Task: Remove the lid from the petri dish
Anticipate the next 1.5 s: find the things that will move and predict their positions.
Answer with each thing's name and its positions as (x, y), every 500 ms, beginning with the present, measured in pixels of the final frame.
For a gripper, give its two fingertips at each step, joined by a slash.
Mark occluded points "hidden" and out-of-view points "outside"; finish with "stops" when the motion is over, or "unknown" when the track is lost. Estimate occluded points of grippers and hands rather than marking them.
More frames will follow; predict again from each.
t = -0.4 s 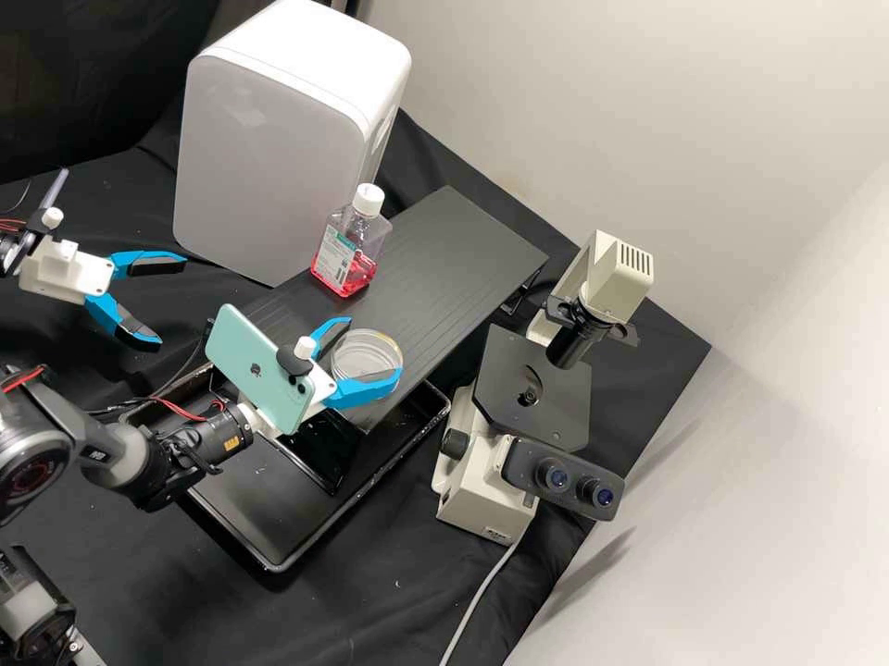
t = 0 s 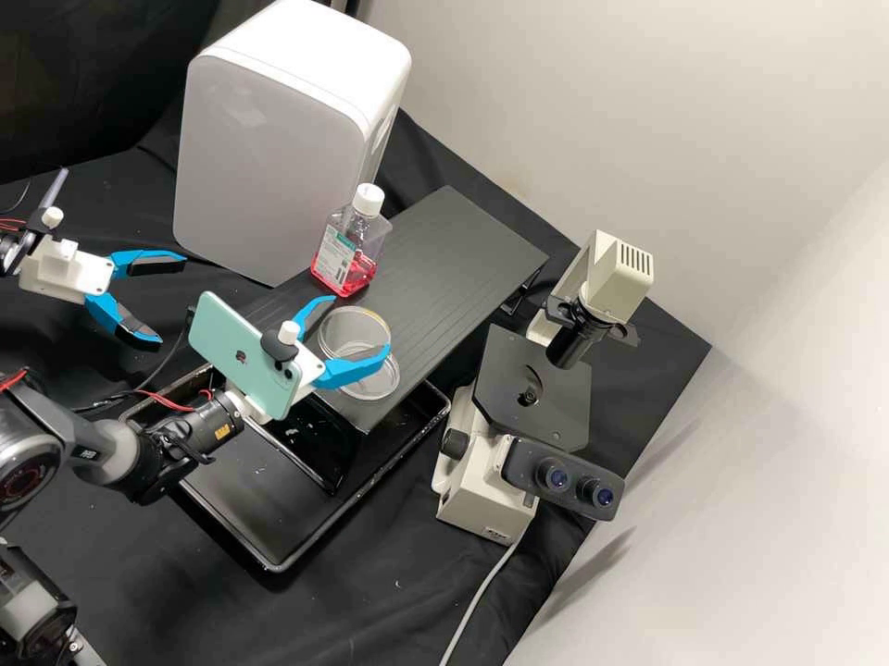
clear petri dish lid: (354, 339) (333, 329) stops
robot's right gripper: (384, 354)/(331, 305) (357, 337)/(300, 296) (356, 341)/(299, 300) (366, 355)/(277, 291)

